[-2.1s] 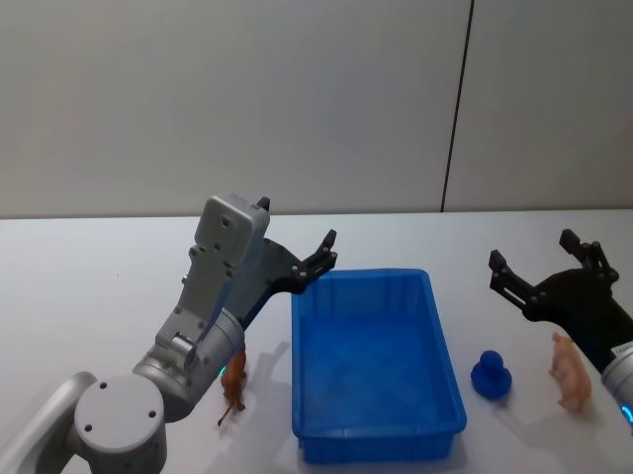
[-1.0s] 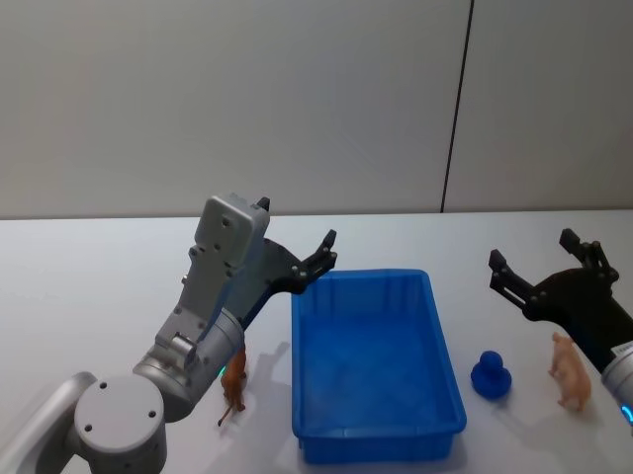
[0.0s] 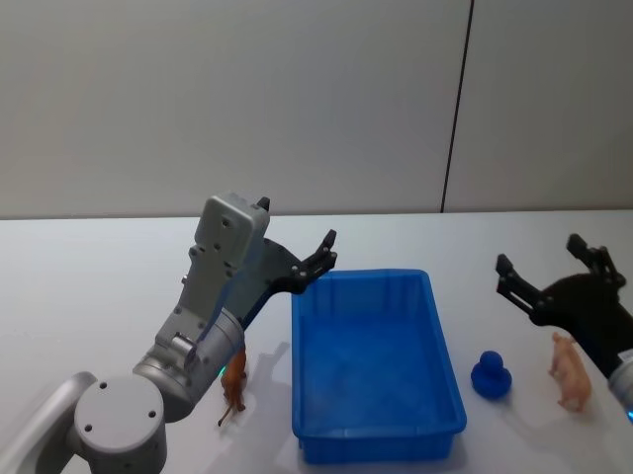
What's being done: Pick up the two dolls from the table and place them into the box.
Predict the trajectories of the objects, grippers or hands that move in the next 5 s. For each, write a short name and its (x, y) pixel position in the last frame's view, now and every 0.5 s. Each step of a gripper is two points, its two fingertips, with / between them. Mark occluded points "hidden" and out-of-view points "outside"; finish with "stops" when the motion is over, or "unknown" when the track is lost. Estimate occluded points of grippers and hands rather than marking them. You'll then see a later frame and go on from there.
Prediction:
pink toy pig: (570, 372) (570, 372) (570, 372) (570, 372) (570, 372) (567, 371) (560, 367) (541, 329) (521, 285) (480, 259) (416, 252)
robot's right gripper: (504, 265)/(571, 245) (562, 316)/(631, 303) (591, 362)/outside (562, 371)/(627, 362) (533, 383)/(594, 376) (530, 388)/(574, 384) (539, 388)/(560, 386) (542, 361)/(564, 358) (516, 307)/(537, 302) (460, 274)/(481, 265) (396, 274)/(414, 263)

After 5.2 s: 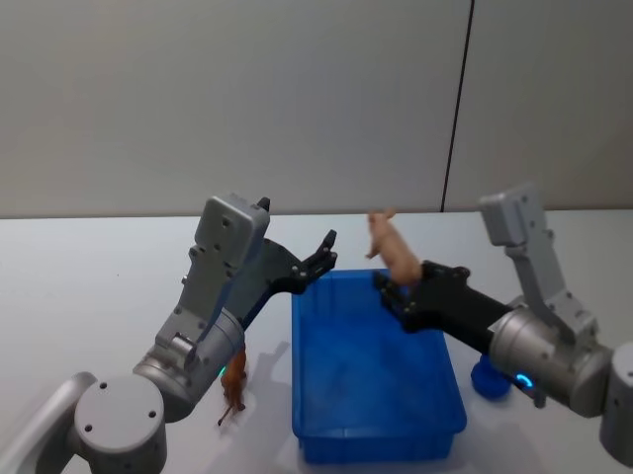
pink toy pig: (395, 250) (376, 351) (371, 384) (372, 390) stops
robot's right gripper: (376, 282)/(393, 271) (317, 314)/(348, 290) (300, 326)/(342, 293) (360, 303)/(404, 271) (453, 273)/(505, 244) (500, 304)/(557, 279) (514, 345)/(572, 323) (499, 369)/(555, 347) (481, 373)/(534, 351) (459, 375)/(509, 354) (454, 378)/(498, 359)

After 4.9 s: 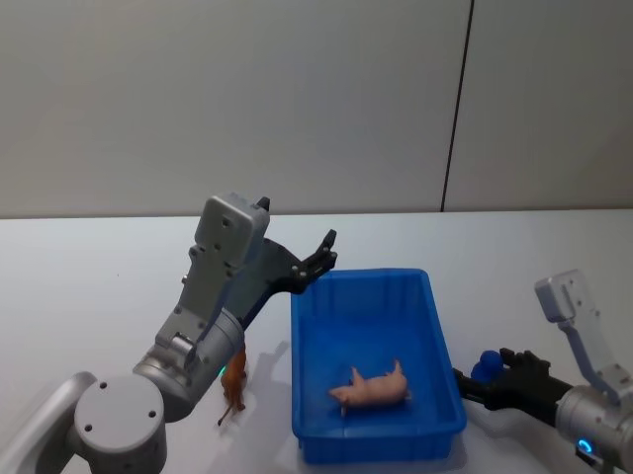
pink toy pig: (372, 390) (372, 390) (372, 390) (372, 390) (372, 390) (372, 390) (372, 390) (373, 396) (374, 403) stops
blue toy duck: (491, 376) (486, 379) (483, 359) (481, 325) (453, 284) (411, 256) (384, 331) (358, 330) (331, 330) stops
robot's right gripper: (453, 378)/(501, 358) (461, 375)/(487, 363) (470, 368)/(486, 361) (472, 328)/(483, 322) (443, 264)/(451, 258) (396, 239)/(401, 235) (360, 268)/(376, 252) (350, 304)/(382, 273) (351, 296)/(389, 260) (390, 245)/(434, 214) (454, 212)/(507, 188)

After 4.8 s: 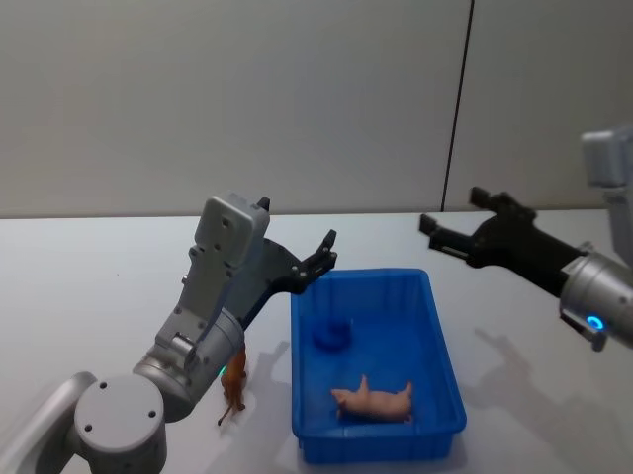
brown toy lion: (232, 365) (232, 365) (232, 365) (232, 365) (232, 365) (232, 365) (232, 365) (232, 365) (234, 362) (222, 322) (241, 255)
robot's left gripper: (266, 200)/(329, 231) (266, 200)/(329, 232) (247, 219)/(308, 251) (212, 274)/(272, 303) (206, 329)/(263, 355) (206, 348)/(263, 370) (204, 353)/(261, 371) (214, 357)/(250, 368) (220, 359)/(242, 365) (206, 317)/(229, 324) (229, 251)/(252, 258)
robot's right gripper: (426, 224)/(474, 197) (500, 198)/(558, 180) (572, 184)/outside (602, 180)/outside (612, 179)/outside stops

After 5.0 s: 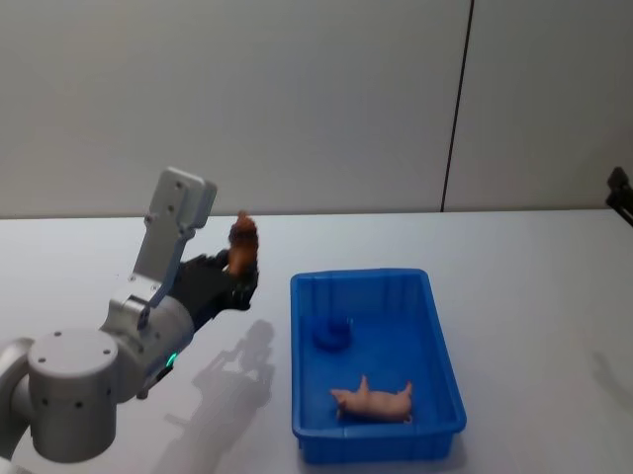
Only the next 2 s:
brown toy lion: (241, 255) (296, 227) (344, 248) (397, 332) (381, 343)
robot's left gripper: (229, 251)/(252, 258) (283, 226)/(305, 235) (331, 245)/(351, 254) (335, 248)/(377, 268) (321, 233)/(375, 256)

